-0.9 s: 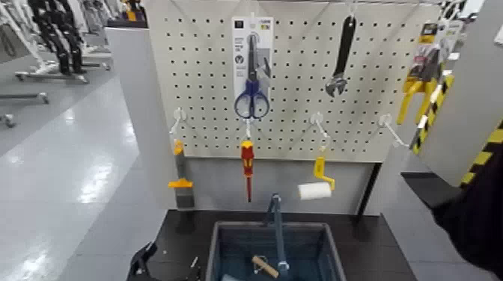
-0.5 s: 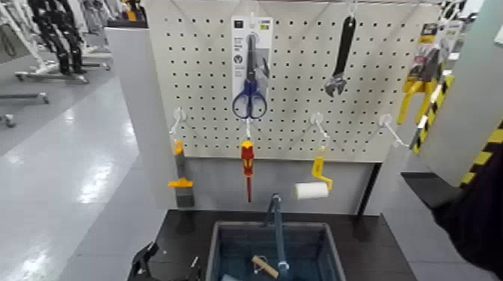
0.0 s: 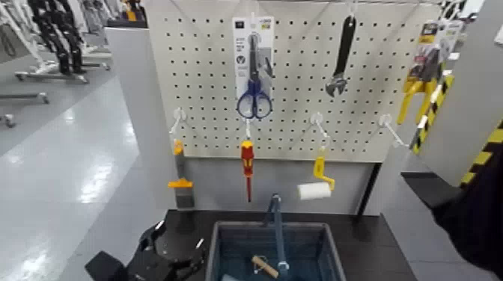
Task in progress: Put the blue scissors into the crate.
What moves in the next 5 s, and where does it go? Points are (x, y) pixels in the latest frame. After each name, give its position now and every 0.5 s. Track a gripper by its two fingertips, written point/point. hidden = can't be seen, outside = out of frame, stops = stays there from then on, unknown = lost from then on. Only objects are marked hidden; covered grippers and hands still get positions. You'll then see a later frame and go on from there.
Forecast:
blue scissors on white card: (254, 67) (249, 67) (250, 67) (251, 67) (252, 67) (251, 67) (251, 67) (249, 64) (248, 63) (247, 47) (258, 70)
robot's left gripper: (165, 227)/(204, 244) (175, 189)/(209, 208) (187, 154)/(216, 174) (200, 124)/(228, 146) (210, 91)/(235, 114) (224, 73)/(246, 97) (244, 60)/(260, 79) (254, 64)/(257, 67) (254, 64)/(255, 64) (254, 46)/(255, 47) (267, 60)/(268, 61)

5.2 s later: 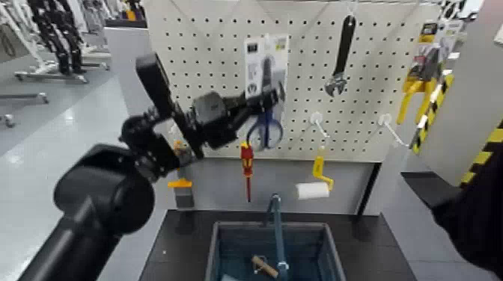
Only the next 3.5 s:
blue scissors on white card: (266, 91) (251, 161) (242, 199) (246, 225) (254, 264) (255, 273) stops
robot's left gripper: (273, 94)/(273, 95) (258, 159)/(258, 159) (249, 194)/(250, 195) (252, 221)/(253, 222) (244, 214)/(256, 227) (222, 210)/(245, 234) (179, 230)/(216, 249) (160, 256)/(202, 271)

